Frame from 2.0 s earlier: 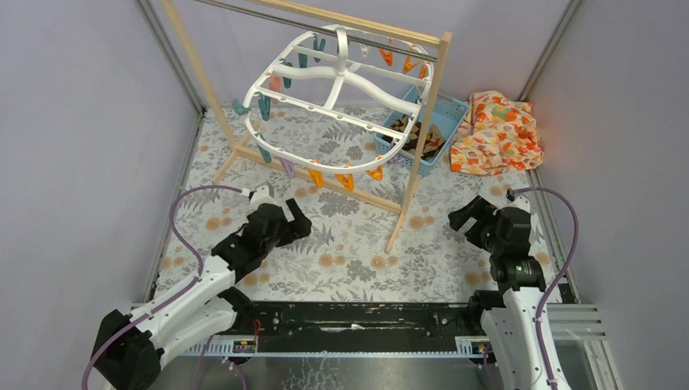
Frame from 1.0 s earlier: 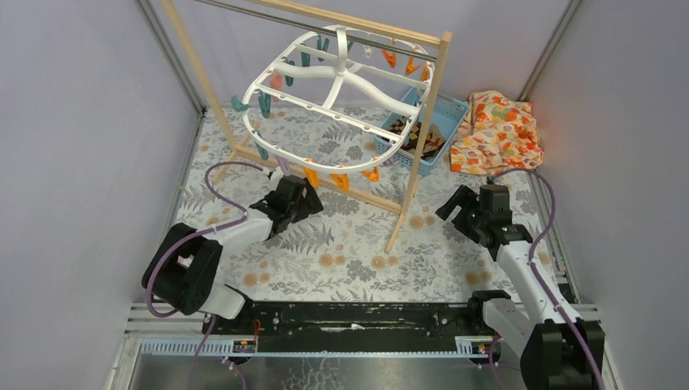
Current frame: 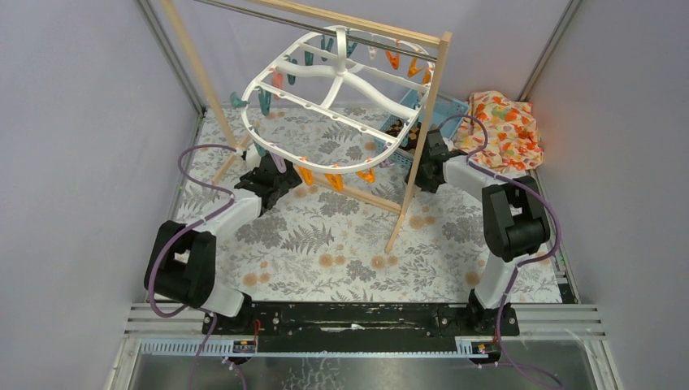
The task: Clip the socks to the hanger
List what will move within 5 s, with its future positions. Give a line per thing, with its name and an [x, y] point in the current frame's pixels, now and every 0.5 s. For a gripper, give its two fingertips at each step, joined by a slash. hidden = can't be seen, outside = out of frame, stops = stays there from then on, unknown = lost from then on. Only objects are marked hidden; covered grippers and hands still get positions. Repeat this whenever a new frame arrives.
wooden drying rack: [314, 121] [312, 120] [285, 111] [250, 101] [243, 101] [261, 103] stops
white oval clip hanger: [337, 99] [337, 97] [309, 87] [281, 76] [279, 73] [286, 79] [295, 79] [292, 79] [294, 79] [293, 80] [289, 82]
blue plastic basket: [422, 129] [422, 129] [423, 125] [430, 124] [435, 125] [435, 125] [435, 125] [435, 126] [435, 126] [428, 128] [433, 117]
robot's right gripper: [410, 183]/[422, 188] [409, 187]/[413, 189] [392, 174]/[395, 175] [369, 158]/[373, 159] [361, 152]/[375, 155] [382, 165]/[398, 170] [389, 163]/[410, 170] [425, 147]/[443, 155] [434, 154]/[450, 160] [436, 163]/[440, 164] [448, 160]/[448, 160]

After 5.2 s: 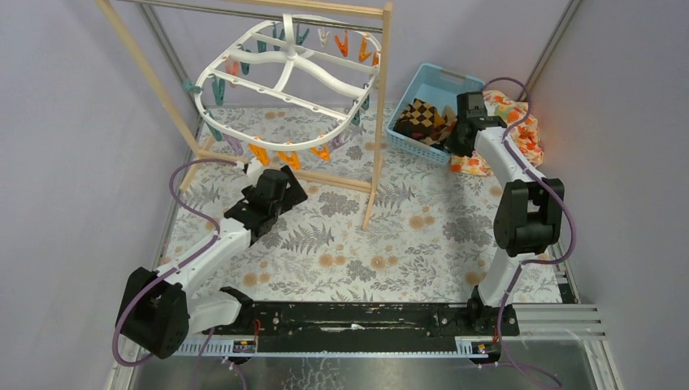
blue plastic basket: [435, 113] [446, 150] [447, 189] stops
brown checkered socks: [426, 124] [437, 162] [437, 200] stops
robot's left gripper: [274, 202]/[300, 188] [285, 203]/[311, 191] [284, 209]/[311, 198] [290, 209]/[316, 203] [292, 187]/[316, 191] [288, 186]/[312, 200] [284, 189]/[309, 207] [278, 190]/[304, 211] [278, 191]/[304, 214] stops
robot's right gripper: [453, 152]/[453, 152] [465, 198]/[465, 198] [462, 231]/[467, 233] [462, 200]/[486, 215] [445, 191]/[463, 198] [410, 177]/[424, 171] [352, 188]/[362, 175] [318, 199]/[325, 180] [301, 187]/[307, 167] [295, 179]/[301, 159] [287, 175]/[294, 154]

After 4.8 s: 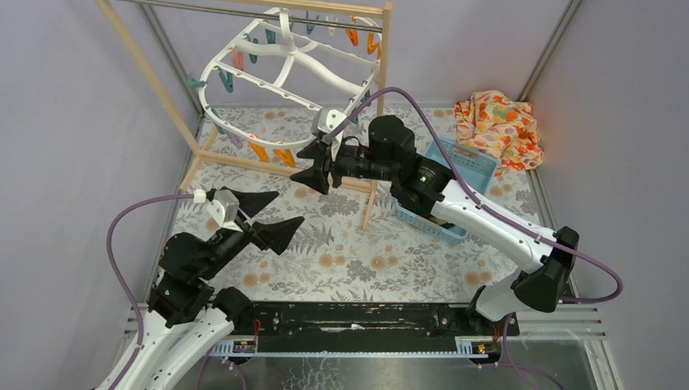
robot's left gripper: [281, 193]/[305, 217] [281, 194]/[305, 219] [282, 194]/[306, 218] [280, 194]/[305, 218] [280, 194]/[305, 218] [281, 194]/[306, 218] [281, 194]/[306, 218] [282, 194]/[307, 217] [289, 172]/[312, 199] [296, 149]/[323, 177] [296, 129]/[325, 154]
robot's right gripper: [291, 176]/[297, 155] [285, 174]/[293, 153] [297, 174]/[305, 153] [292, 172]/[299, 152] [295, 161]/[299, 150] [300, 163]/[306, 149] [305, 157]/[309, 149] [309, 155]/[311, 149] [315, 161]/[317, 155] [320, 161]/[322, 155] [322, 162]/[324, 156]

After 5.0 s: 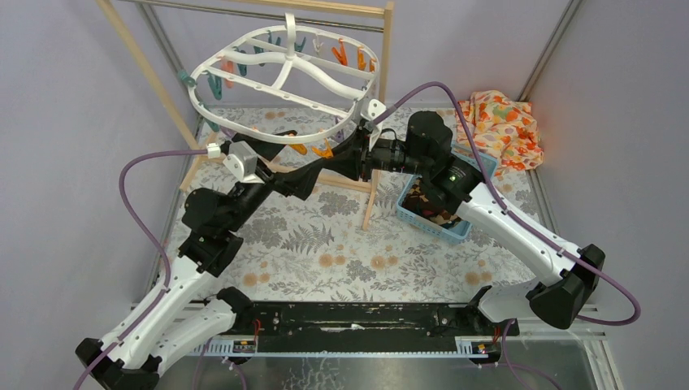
robot's left gripper: [296, 130]/[325, 155] [309, 131]/[328, 149] [306, 136]/[314, 144] [303, 137]/[311, 145] [296, 151]/[304, 158] [297, 155]/[305, 163] [297, 156]/[305, 164] [295, 159]/[303, 167] stops
robot's right gripper: [322, 162]/[323, 156] [326, 162]/[327, 156] [324, 161]/[326, 154] [325, 173]/[333, 151] [334, 171]/[342, 148] [328, 165]/[337, 144] [339, 163]/[350, 139] [347, 160]/[357, 131] [341, 165]/[347, 141] [345, 173]/[350, 152] [342, 176]/[346, 156]

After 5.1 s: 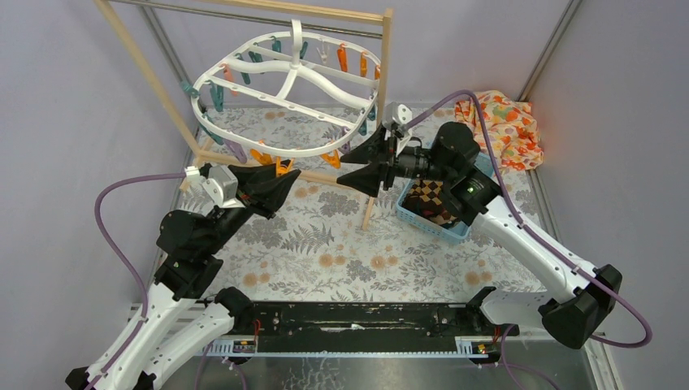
white oval clip hanger: [286, 95] [285, 95] [285, 95] [285, 95] [285, 95] [284, 95] [285, 93] [287, 90] [290, 86] [290, 82] [284, 81]
robot's left gripper: [294, 161]/[301, 169] [292, 161]/[300, 168] [292, 161]/[300, 168] [292, 162]/[300, 170] [291, 162]/[299, 169] [291, 162]/[299, 170] [284, 159]/[302, 178] [272, 156]/[300, 175] [278, 155]/[302, 156] [290, 172]/[305, 174] [321, 209]/[335, 207]
robot's right gripper: [337, 179]/[340, 159] [332, 176]/[335, 158] [332, 169]/[333, 161] [330, 168]/[332, 158] [330, 172]/[332, 163] [331, 170]/[331, 165] [331, 170]/[332, 166] [332, 166]/[333, 161] [332, 161]/[333, 157] [330, 154]/[332, 150] [329, 151]/[331, 148]

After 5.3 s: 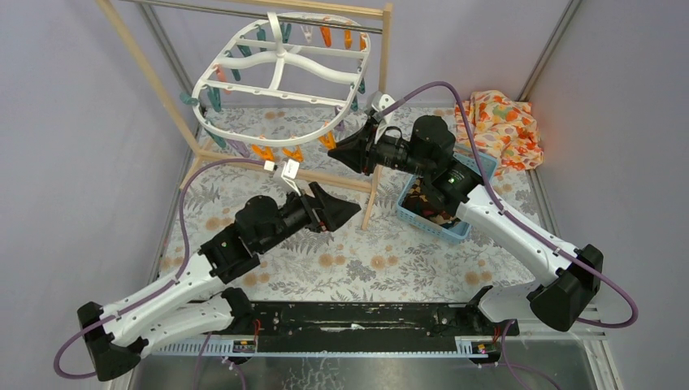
robot's left gripper: [340, 204]/[359, 204] [352, 208]/[379, 217] [297, 184]/[325, 186] [318, 172]/[348, 176] [308, 148]/[338, 143] [334, 146]/[365, 146] [321, 134]/[354, 134] [322, 127]/[353, 125] [326, 124]/[349, 122] [331, 123]/[345, 122] [334, 123]/[343, 122]

